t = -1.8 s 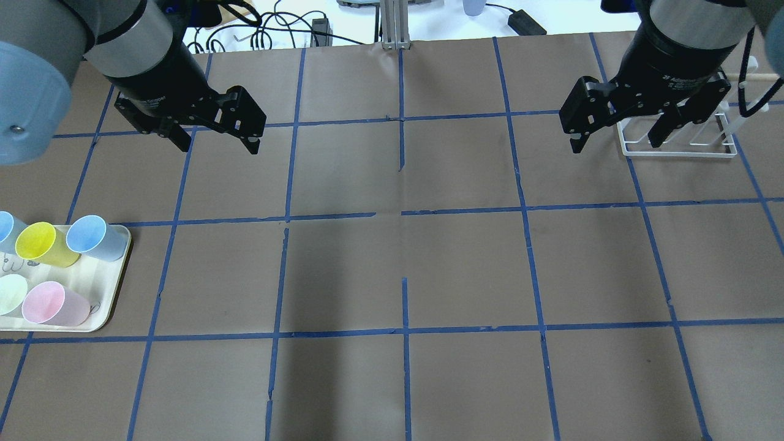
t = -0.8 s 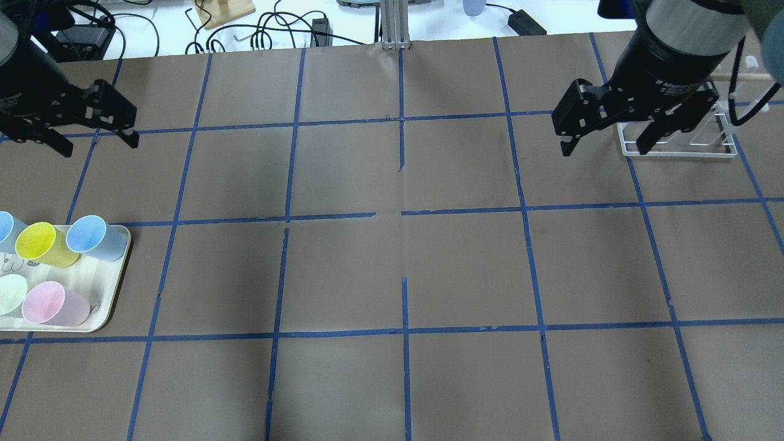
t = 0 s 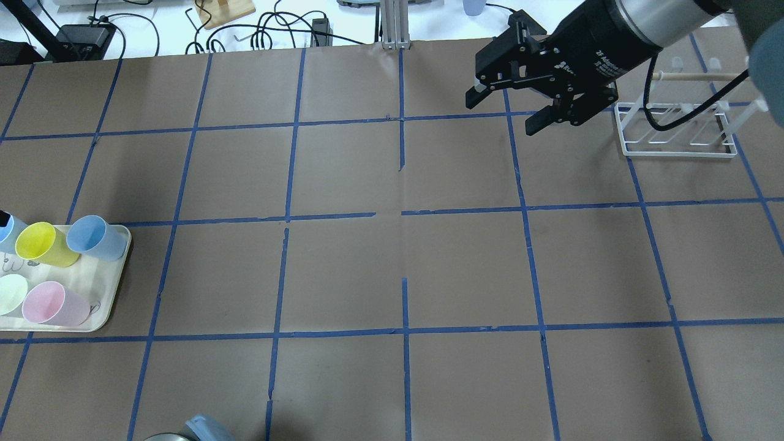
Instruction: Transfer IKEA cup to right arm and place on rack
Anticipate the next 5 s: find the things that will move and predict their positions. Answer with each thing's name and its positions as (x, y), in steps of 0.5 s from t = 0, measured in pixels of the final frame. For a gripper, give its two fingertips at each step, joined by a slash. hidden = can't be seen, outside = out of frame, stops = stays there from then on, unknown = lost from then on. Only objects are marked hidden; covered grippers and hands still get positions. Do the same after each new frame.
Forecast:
white plastic cup: hidden hidden hidden hidden hidden hidden hidden (0, 202) (34, 172) (115, 144) (204, 110)
robot's left gripper: outside/(5, 223) outside outside outside outside outside outside outside (37, 182)/(37, 181) (126, 163)/(125, 161) (215, 132)/(214, 131)
robot's right gripper: (470, 103)/(524, 129) (448, 81)/(494, 117) (418, 58)/(452, 109) (413, 73)/(438, 122) (408, 56)/(425, 114) (405, 30)/(415, 97) (406, 7)/(409, 81) (407, 5)/(409, 81) (413, 4)/(414, 80) (420, 9)/(419, 83) (420, 15)/(419, 86)

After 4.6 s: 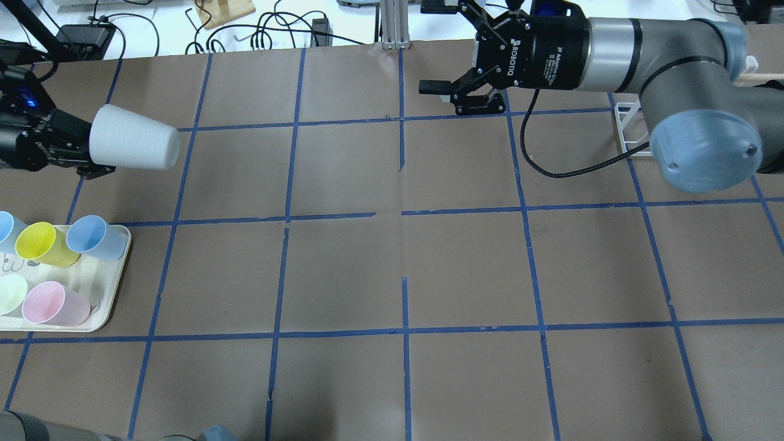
white plastic cup: (134, 138) (223, 102) (306, 66) (354, 50) (375, 47) (379, 47) (378, 46) (378, 43) (382, 38) (391, 31) (413, 29)
robot's left gripper: (145, 157)/(144, 156) (238, 123)/(238, 121) (324, 86)/(324, 84) (361, 75)/(360, 72) (384, 72)/(384, 70) (386, 72)/(385, 70) (386, 72)/(385, 69) (386, 71)/(385, 68) (381, 93)/(375, 38) (341, 81)/(334, 5) (289, 109)/(308, 43)
robot's right gripper: (421, 10)/(420, 84) (420, 15)/(419, 87) (419, 25)/(418, 93) (413, 22)/(411, 94) (406, 18)/(403, 91) (401, 22)/(400, 86) (400, 22)/(397, 80) (399, 25)/(396, 76) (401, 22)/(398, 72) (412, 13)/(407, 64) (435, 2)/(429, 53)

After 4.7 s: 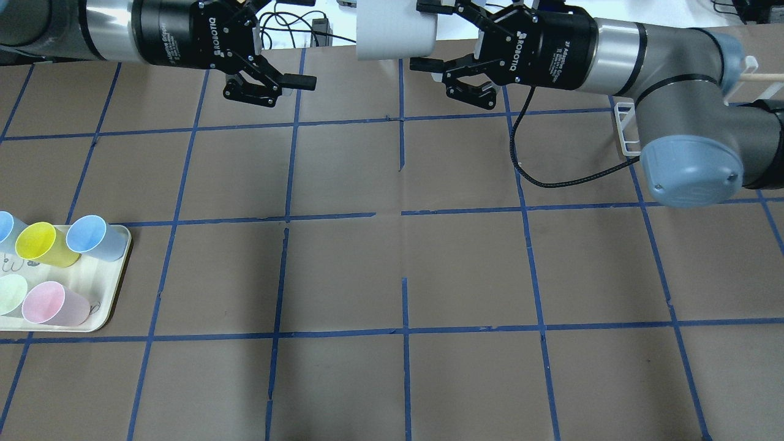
white plastic cup: (396, 27) (431, 31) (481, 65) (533, 102) (584, 123) (633, 116) (681, 109) (695, 105) (692, 107) (689, 110) (677, 117)
robot's left gripper: (317, 82)/(317, 5) (262, 132)/(301, 85) (236, 144)/(294, 124) (206, 136)/(267, 127) (192, 139)/(253, 130) (184, 140)/(245, 130) stops
robot's right gripper: (418, 8)/(412, 59) (451, 12)/(448, 60) (473, 43)/(485, 80) (520, 87)/(543, 113) (585, 122)/(618, 132) (646, 108)/(682, 107) (689, 105)/(723, 100) (700, 101)/(734, 96) (699, 100)/(731, 95) (694, 104)/(725, 99) (687, 114)/(711, 111)

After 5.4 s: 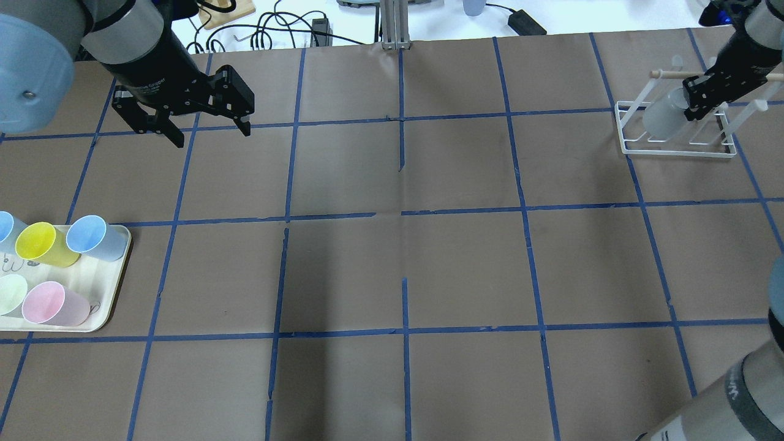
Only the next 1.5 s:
robot's right gripper: (692, 116)/(698, 115) (690, 110)/(717, 106) (680, 89)/(736, 88) (589, 106)/(650, 104)

